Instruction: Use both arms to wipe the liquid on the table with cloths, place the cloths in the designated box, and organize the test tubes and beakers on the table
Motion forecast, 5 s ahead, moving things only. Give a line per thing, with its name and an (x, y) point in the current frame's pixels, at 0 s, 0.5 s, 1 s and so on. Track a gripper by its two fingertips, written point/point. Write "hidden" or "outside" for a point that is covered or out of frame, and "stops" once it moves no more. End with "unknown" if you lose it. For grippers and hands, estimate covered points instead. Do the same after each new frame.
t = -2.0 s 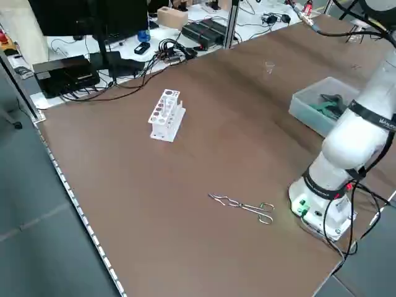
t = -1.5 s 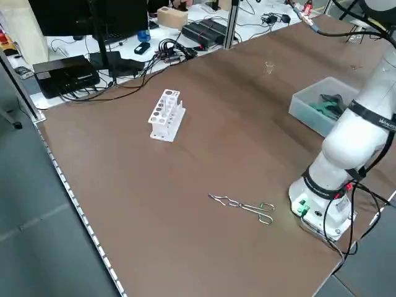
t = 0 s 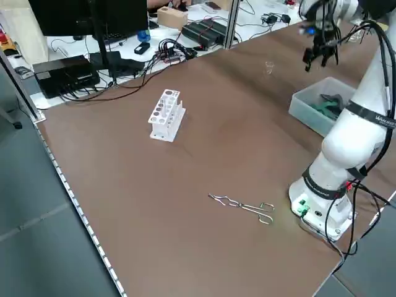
green cloth: (318, 113) (318, 113) (318, 113) (318, 113) (317, 112) (298, 93) (280, 74) (265, 89) (254, 107) (249, 121) (244, 134)
left gripper: (307, 71)/(323, 66) (308, 83)/(322, 80) (310, 96)/(321, 94) (311, 108)/(319, 108) (308, 103)/(310, 103) (290, 81)/(293, 82) (273, 60)/(276, 60) (258, 74)/(261, 74) (247, 95)/(249, 95) (241, 113)/(244, 113) (235, 132)/(238, 132)

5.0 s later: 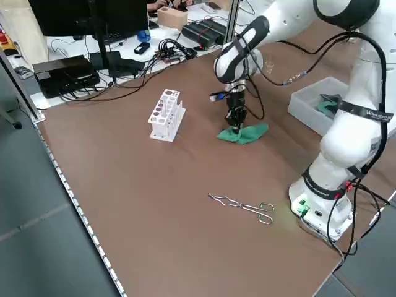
green cloth: (244, 134) (239, 132) (234, 130) (233, 125) (248, 106) (237, 118) (226, 131) (220, 136) (236, 115) (253, 95) (280, 95)
green and grey cloth: (332, 107) (332, 107) (332, 107) (332, 107) (332, 107) (332, 97) (333, 87) (333, 79) hidden hidden hidden
left gripper: (235, 132)/(238, 132) (231, 126)/(234, 126) (228, 121)/(231, 121) (229, 113)/(232, 113) (247, 93)/(250, 93) (232, 111)/(235, 111) (217, 128)/(220, 128) (209, 137)/(212, 137) (231, 110)/(234, 110) (252, 82)/(255, 82) (280, 82)/(282, 82)
right gripper: outside outside outside (327, 94)/(338, 92) (325, 103)/(330, 103) (327, 92)/(331, 91) (329, 80)/(332, 80) (330, 71)/(332, 71) outside outside outside

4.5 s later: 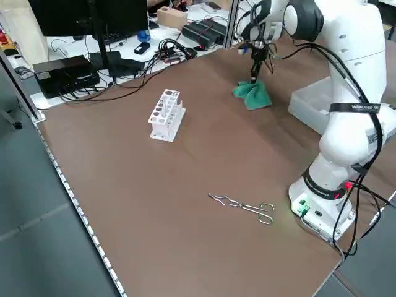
green cloth: (253, 95) (280, 95) (306, 95) (321, 100) (316, 112) stops
left gripper: (252, 82)/(255, 82) (280, 82)/(282, 82) (307, 81)/(309, 81) (313, 73)/(317, 72) (289, 54)/(296, 50) (270, 52)/(278, 45) (266, 55)/(274, 49) (266, 59)/(274, 53) (267, 59)/(273, 54) stops
right gripper: outside outside outside (346, 65)/(349, 65) (341, 57)/(344, 57) (342, 57)/(344, 57) (346, 61)/(348, 61) (349, 65)/(352, 65) (347, 63)/(350, 63) (345, 62)/(348, 62) (344, 60)/(346, 60)

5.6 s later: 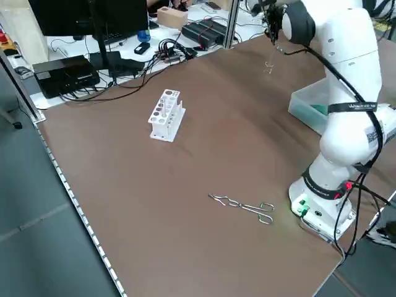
green and grey cloth: hidden hidden hidden (332, 51) (337, 70) (342, 90) (337, 97) (332, 104) (329, 108) stops
clear glass test tube: (271, 58) (247, 58) (222, 58) (202, 63) (188, 76) (173, 90) (171, 92) (169, 95) (168, 99) (168, 104) (168, 106)
left gripper: (273, 45)/(275, 44) (249, 44)/(252, 43) (224, 43)/(228, 42) (204, 47)/(208, 47) (189, 61)/(193, 60) (174, 74)/(178, 73) (172, 77)/(176, 75) (170, 79)/(174, 77) (168, 81)/(174, 78) (167, 82)/(176, 77) (166, 70)/(181, 64)
right gripper: (344, 54)/(346, 54) (337, 46)/(339, 46) (330, 38)/(332, 38) (328, 42)/(330, 42) (334, 63)/(337, 63) (340, 84)/(343, 84) (325, 68)/(327, 68) (309, 53)/(311, 53) (295, 46)/(300, 46) (286, 51)/(295, 52) (279, 57)/(292, 60)

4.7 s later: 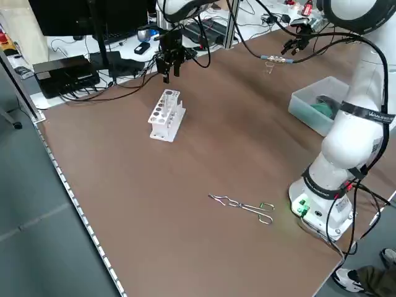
small glass beaker: (269, 68) (269, 68) (269, 68) (269, 68) (269, 68) (269, 68) (269, 68) (269, 65) (270, 57) (273, 47) (285, 36)
left gripper: (166, 83)/(177, 76) (166, 61)/(183, 55) outside outside outside outside outside outside outside outside outside
right gripper: (282, 53)/(293, 54) (278, 60)/(291, 64) (274, 63)/(287, 68) (270, 63)/(281, 70) (267, 62)/(276, 71) (265, 65)/(273, 72) (262, 67)/(270, 74) (263, 64)/(269, 70) (265, 56)/(271, 62) (268, 46)/(273, 51) (281, 35)/(285, 40)

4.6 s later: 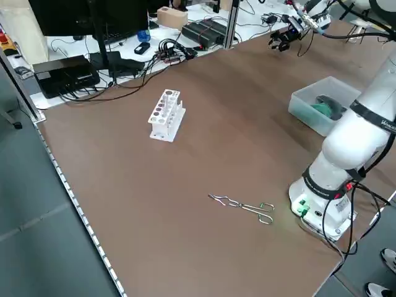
small glass beaker: (273, 45) (288, 34) (303, 23) (311, 17) hidden hidden hidden hidden hidden hidden hidden
right gripper: (269, 44)/(273, 49) (284, 33)/(288, 38) (299, 22)/(303, 27) (308, 15)/(312, 20) outside outside outside outside outside outside outside

